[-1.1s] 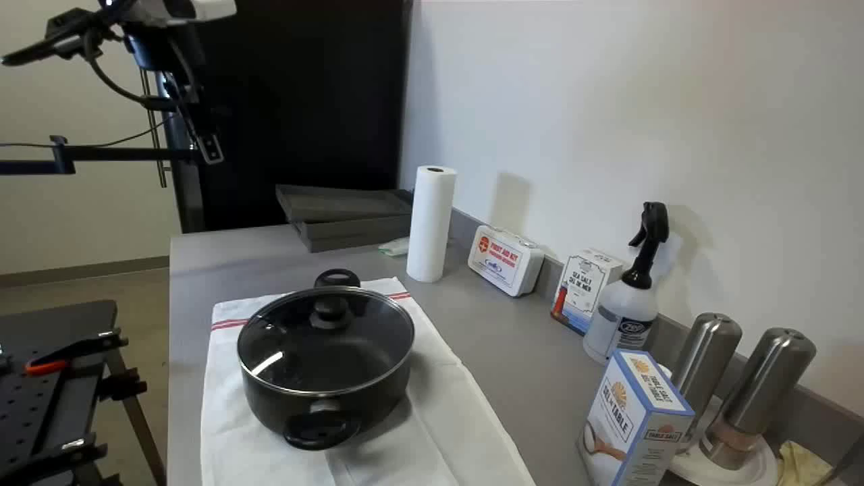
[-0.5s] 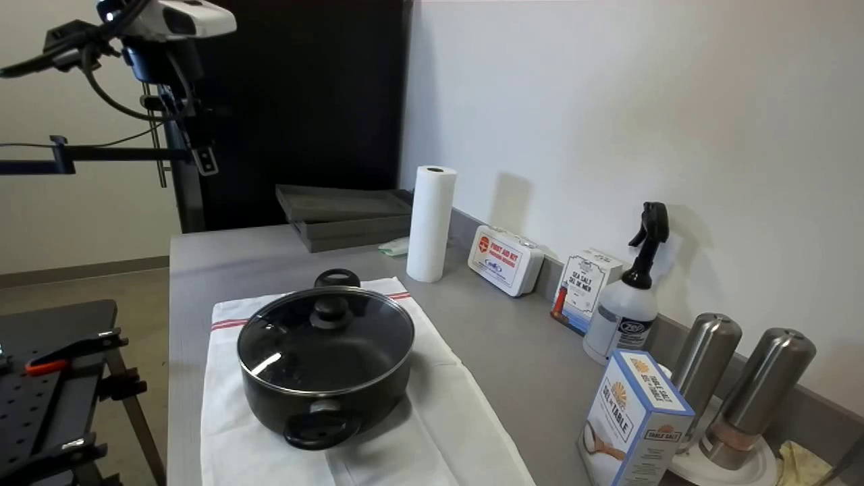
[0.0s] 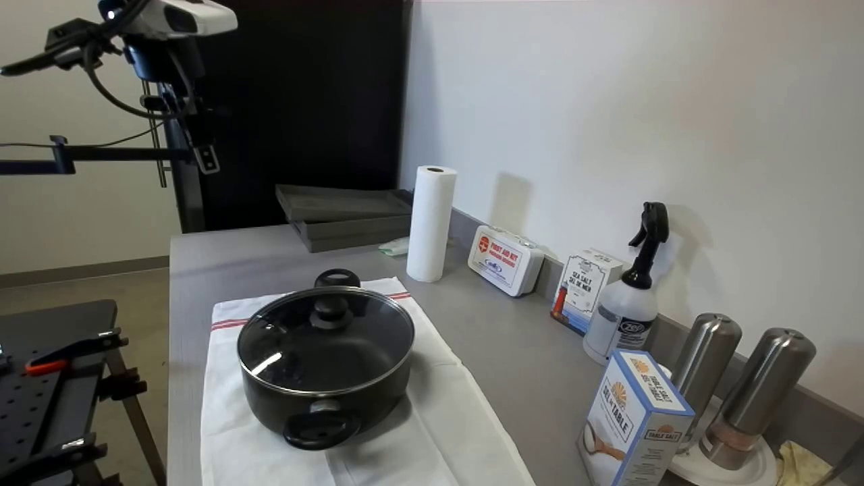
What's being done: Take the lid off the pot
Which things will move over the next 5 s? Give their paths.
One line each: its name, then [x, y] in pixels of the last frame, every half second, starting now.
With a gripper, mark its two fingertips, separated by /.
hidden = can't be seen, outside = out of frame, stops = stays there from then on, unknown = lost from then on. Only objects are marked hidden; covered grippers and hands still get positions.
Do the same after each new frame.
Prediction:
glass lid with black knob: [325, 336] [325, 336] [325, 336] [325, 336] [325, 336] [325, 336] [325, 336] [325, 336] [325, 336] [326, 335] [328, 316]
gripper: [213, 171]/[200, 151] [233, 185]/[227, 165] [260, 215]/[267, 196] [288, 242]/[299, 223] [304, 269]/[314, 247] [315, 290]/[324, 263] [323, 312]/[332, 281] [327, 326]/[336, 293] [332, 326]/[337, 306] [333, 324]/[337, 306] [336, 298]/[340, 283]

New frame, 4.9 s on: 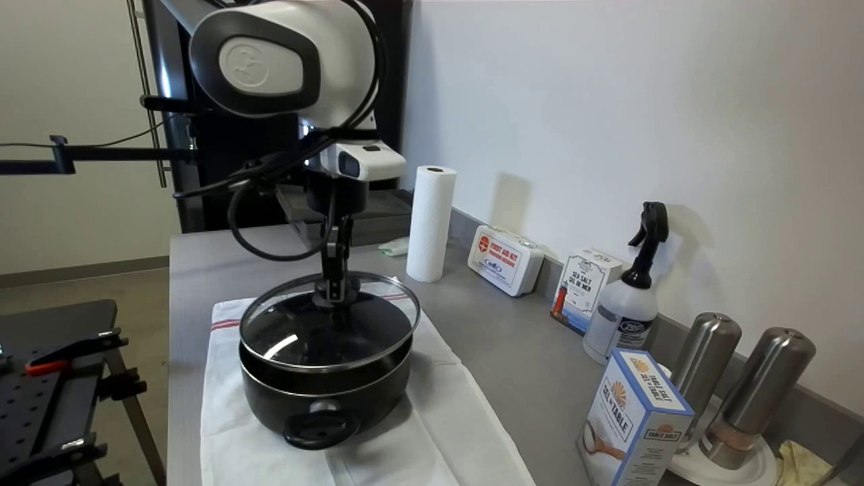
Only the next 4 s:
glass lid with black knob: [329, 319] [319, 298] [297, 269] [277, 265] [258, 265] [261, 284] [270, 303] [281, 311] [283, 315]
gripper: [336, 302]/[340, 286] [327, 281]/[329, 268] [307, 250]/[305, 241] [286, 234]/[280, 227] [268, 245]/[261, 238] [265, 269]/[258, 261] [277, 289]/[270, 279] [288, 297]/[282, 288] [300, 294]/[288, 277]

